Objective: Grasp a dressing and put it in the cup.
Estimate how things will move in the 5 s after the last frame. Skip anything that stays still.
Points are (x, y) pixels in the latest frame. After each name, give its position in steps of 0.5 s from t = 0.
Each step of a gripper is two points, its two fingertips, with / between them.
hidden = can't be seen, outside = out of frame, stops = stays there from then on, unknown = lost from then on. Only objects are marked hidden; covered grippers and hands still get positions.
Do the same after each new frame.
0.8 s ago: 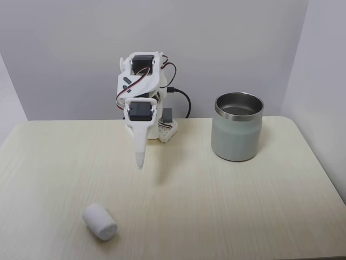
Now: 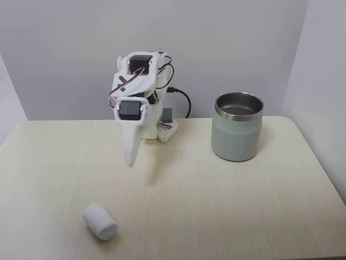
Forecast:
white gauze roll: (99, 222) (99, 222) (99, 222) (97, 225) (97, 226) (99, 175) (143, 121) (209, 77) (232, 75) (230, 89) hidden
white robot gripper: (130, 167)/(131, 163) (100, 177)/(116, 168) (70, 187)/(100, 172) (75, 219)/(103, 199) (85, 242)/(105, 222) (87, 187)/(103, 172) (138, 133)/(142, 123) (214, 88)/(204, 84) (240, 82)/(227, 83) (241, 94)/(226, 98) (255, 86)/(225, 97)

